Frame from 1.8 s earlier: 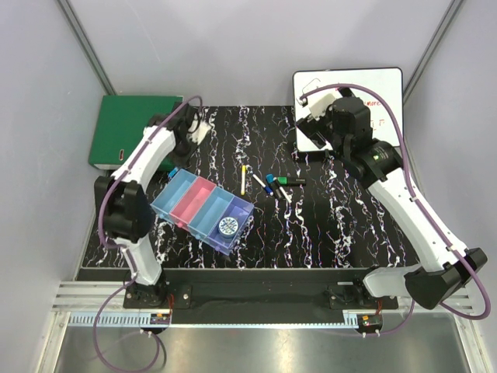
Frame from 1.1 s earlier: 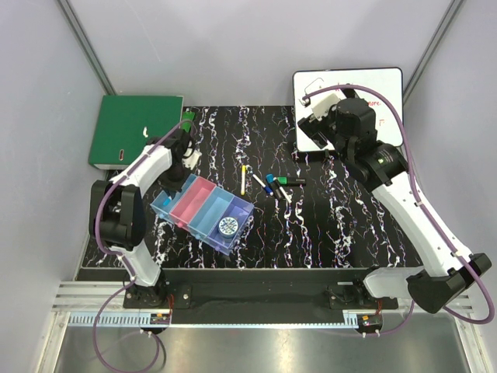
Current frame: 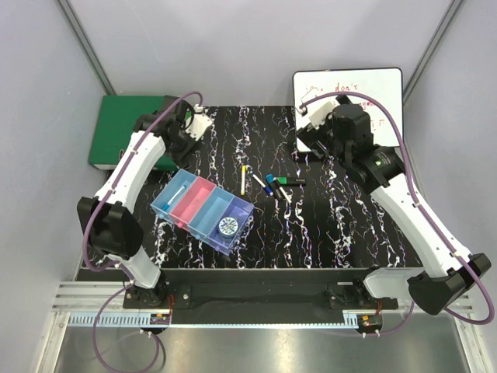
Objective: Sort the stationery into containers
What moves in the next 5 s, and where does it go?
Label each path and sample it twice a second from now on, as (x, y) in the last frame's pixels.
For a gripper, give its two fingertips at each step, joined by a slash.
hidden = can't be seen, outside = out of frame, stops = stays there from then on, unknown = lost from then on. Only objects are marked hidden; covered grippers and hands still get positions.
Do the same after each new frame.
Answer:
white pen with yellow cap: (243, 180) (243, 180) (243, 180) (245, 180) (244, 180) (242, 179) (241, 179) (240, 179) (236, 179) (233, 178) (233, 175)
robot's left gripper: (173, 153)/(185, 164) (219, 153)/(229, 164) (229, 167)/(239, 177) (235, 179)/(245, 187) (238, 179)/(248, 187) (240, 174)/(248, 183) (239, 174)/(246, 183) (238, 171)/(245, 181) (240, 176)/(242, 179) (238, 176)/(239, 178) (237, 176)/(237, 178)

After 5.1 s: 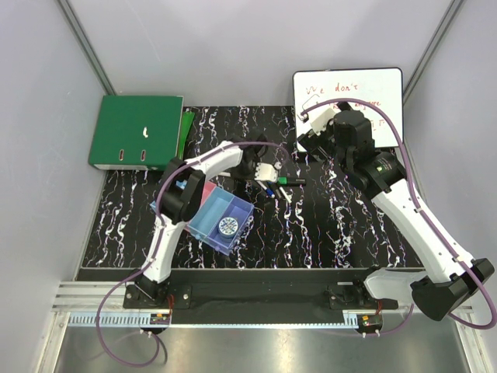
white pen with yellow cap: (233, 175) hidden hidden (263, 141) hidden hidden hidden hidden hidden hidden hidden
robot's left gripper: (237, 176)/(237, 178) (248, 160)/(246, 164) (254, 148)/(250, 164) (261, 124)/(262, 126) (269, 150)/(269, 150) (276, 148)/(276, 148) (279, 141)/(279, 141) (273, 143)/(273, 143) (259, 147)/(259, 147) (251, 150)/(252, 153) (244, 137)/(251, 148)

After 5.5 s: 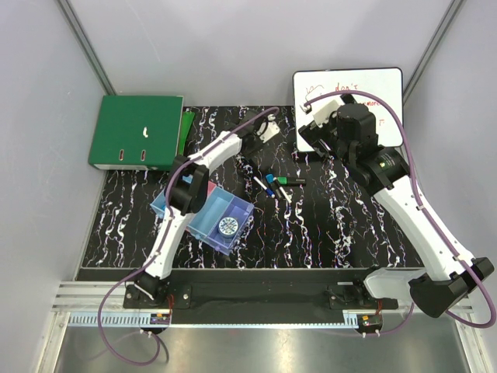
robot's left gripper: (241, 144)/(248, 155) (245, 150)/(246, 152) (244, 150)/(245, 151) (243, 151)/(246, 156) (243, 153)/(244, 155) (241, 160)/(242, 163) (241, 157)/(244, 164) (240, 158)/(244, 165) (240, 162)/(243, 167) (240, 168)/(241, 170) (239, 169)/(239, 169)
robot's right gripper: (319, 133)/(346, 111) (320, 128)/(348, 107) (320, 125)/(349, 104) (320, 124)/(349, 103) (320, 119)/(350, 99) (320, 118)/(350, 98) (320, 118)/(350, 98) (320, 118)/(350, 98) (320, 116)/(351, 95) (322, 111)/(353, 92) (322, 111)/(353, 92)

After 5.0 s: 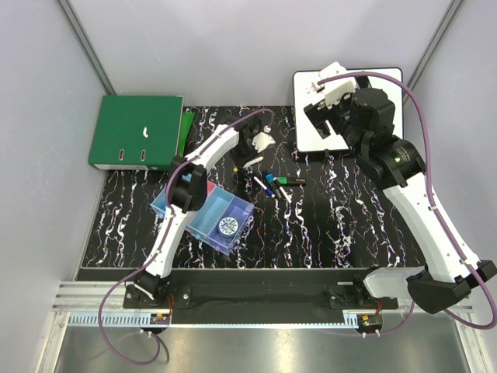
white pen with yellow cap: (248, 164) (224, 142) (185, 176) (180, 190) (179, 193) (177, 199) stops
robot's left gripper: (239, 169)/(239, 169) (218, 150)/(219, 150) (175, 188)/(176, 188) (172, 202)/(172, 202) (173, 199)/(176, 201) (172, 196)/(178, 198) (183, 189)/(188, 192) (193, 205)/(198, 208) (200, 209)/(205, 213) (199, 209)/(205, 213) (202, 204)/(207, 207)
robot's right gripper: (322, 111)/(353, 92) (322, 112)/(354, 92) (326, 111)/(359, 91) (328, 111)/(361, 91) (320, 127)/(350, 106) (299, 163)/(321, 142) (297, 166)/(318, 145) (297, 171)/(317, 151) (298, 169)/(319, 148) stops

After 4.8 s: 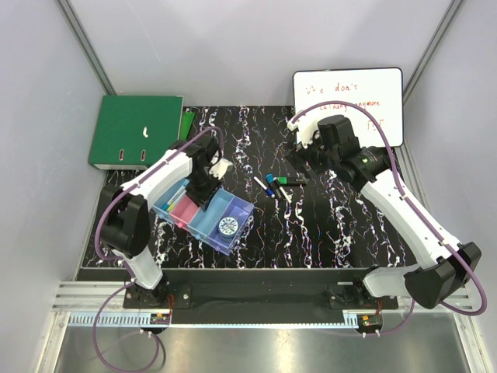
white pen with yellow cap: (177, 200) (177, 200) (181, 192) (190, 178) hidden hidden hidden hidden hidden hidden hidden
four-compartment pastel organizer: (203, 211) (203, 211) (206, 207) (215, 195) (222, 180) (226, 170) (227, 166) (232, 160) (237, 156) (238, 151) (241, 152)
round blue and white patterned tub: (228, 227) (228, 227) (226, 224) (233, 211) (241, 195) (245, 182) (248, 175) (255, 166) (262, 162) (265, 155) (269, 154)
white marker with dark blue cap: (264, 186) (264, 186) (264, 186) (264, 186) (268, 185) (270, 183) (270, 183) (270, 183) (271, 182) (274, 180) (278, 181)
black highlighter with green cap: (291, 181) (291, 181) (291, 181) (291, 181) (293, 181) (294, 181) (294, 181) (294, 181) (295, 181) (298, 182) (303, 183)
robot's left gripper: (201, 206)/(206, 210) (202, 201)/(208, 205) (207, 202)/(207, 202) (216, 190)/(216, 190) (224, 173)/(225, 173) (225, 165)/(225, 165) (225, 160)/(226, 160) (232, 154)/(232, 154) (238, 150)/(238, 150) (238, 144)/(238, 144) (240, 145)/(240, 145)

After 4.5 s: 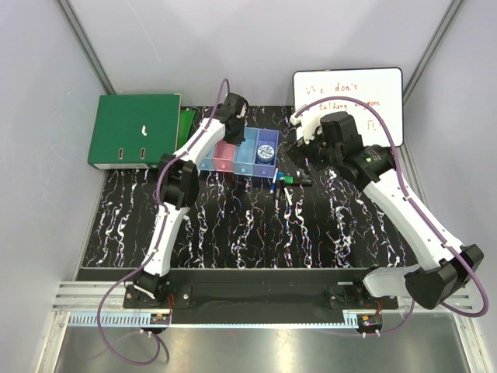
white pen with light blue cap: hidden hidden hidden (211, 159) (213, 160) (216, 163) (219, 166) stops
white pen with yellow cap: hidden hidden hidden (214, 157) (216, 159) (220, 162) (223, 165) stops
four-compartment pastel organizer: (238, 151) (241, 152) (244, 154) (245, 158) (247, 160) (251, 164) (254, 167) stops
round blue and white patterned tub: (266, 154) (269, 154) (273, 157) (275, 160) (278, 162) (283, 165) (286, 170) stops
white marker with dark blue cap: (274, 180) (278, 181) (283, 182) (286, 184) (289, 187) (294, 191) (296, 195) stops
black highlighter with blue cap: (279, 186) (281, 186) (285, 188) (287, 190) (289, 193) (292, 196) (295, 201) stops
black highlighter with green cap: (298, 182) (303, 183) (308, 184) (311, 185) stops
white marker with black cap: (287, 193) (289, 194) (292, 198) (294, 201) (295, 203) (296, 206) stops
robot's left gripper: (239, 145)/(239, 145) (240, 145)/(240, 145) (246, 149)/(247, 149) (247, 151)/(247, 151) (248, 155)/(249, 155) (254, 158)/(254, 158) (257, 162)/(257, 162) (256, 166)/(260, 166) (254, 165)/(267, 164) (250, 150)/(269, 152) (234, 138)/(253, 144)
robot's right gripper: (298, 163)/(321, 144) (298, 163)/(320, 144) (298, 163)/(321, 144) (298, 163)/(321, 144) (298, 163)/(322, 144) (299, 163)/(322, 143) (299, 162)/(323, 143) (300, 164)/(324, 144) (307, 173)/(333, 160) (315, 178)/(339, 176) (308, 181)/(330, 182)

